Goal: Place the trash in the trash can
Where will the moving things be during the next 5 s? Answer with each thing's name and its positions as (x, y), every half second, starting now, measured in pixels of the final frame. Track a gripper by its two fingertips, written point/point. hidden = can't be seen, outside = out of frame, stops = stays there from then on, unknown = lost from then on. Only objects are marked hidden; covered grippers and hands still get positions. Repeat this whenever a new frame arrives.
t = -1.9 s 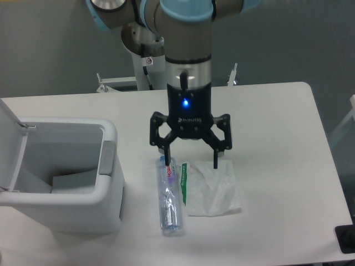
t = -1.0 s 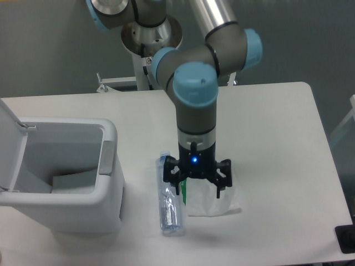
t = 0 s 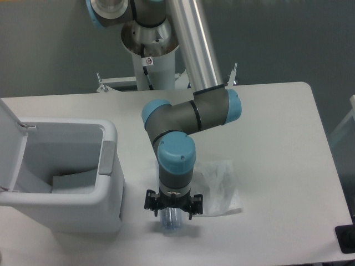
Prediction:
clear plastic bottle: (169, 195) (169, 195) (169, 195) (169, 195) (169, 195) (170, 195) (171, 195) (183, 193) (199, 192) (190, 155) (93, 140)
gripper: (191, 217)/(159, 214) (186, 219)/(156, 216) (186, 220)/(156, 217) (183, 220)/(159, 218) (182, 220)/(160, 218) (182, 220)/(161, 218) (183, 219)/(161, 217) (184, 219)/(163, 217) (216, 203)/(188, 201) (222, 160)/(184, 159) (112, 148)/(71, 141)

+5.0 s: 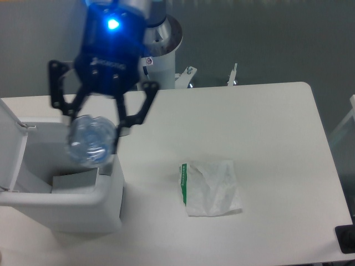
clear plastic bottle: (93, 140) (50, 156) (73, 165) (73, 180) (49, 188) stops
gripper: (112, 148)/(71, 141) (66, 167)/(31, 157) (73, 171)/(26, 157) (148, 162)/(100, 155) (232, 154)/(193, 159) (235, 158)/(203, 164) (224, 164)/(194, 169) (220, 166)/(191, 171) (219, 167)/(200, 170) (209, 169)/(209, 169) (215, 167)/(215, 167)

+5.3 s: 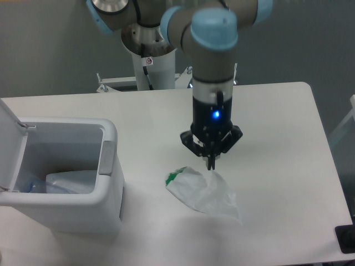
white wrapper with green stripe: (204, 193) (132, 155) (30, 143) (34, 150) (39, 157) (43, 165) (52, 176) (43, 171) (44, 166) (51, 170) (69, 181)
gripper: (212, 166)/(212, 166) (153, 131)/(153, 131) (47, 122)/(47, 122) (48, 117)/(48, 117) (56, 123)/(56, 123) (61, 140)/(61, 140) (75, 153)/(75, 153) (61, 147)/(61, 147) (65, 148)/(65, 148) (74, 149)/(56, 144) (91, 134)/(49, 124)

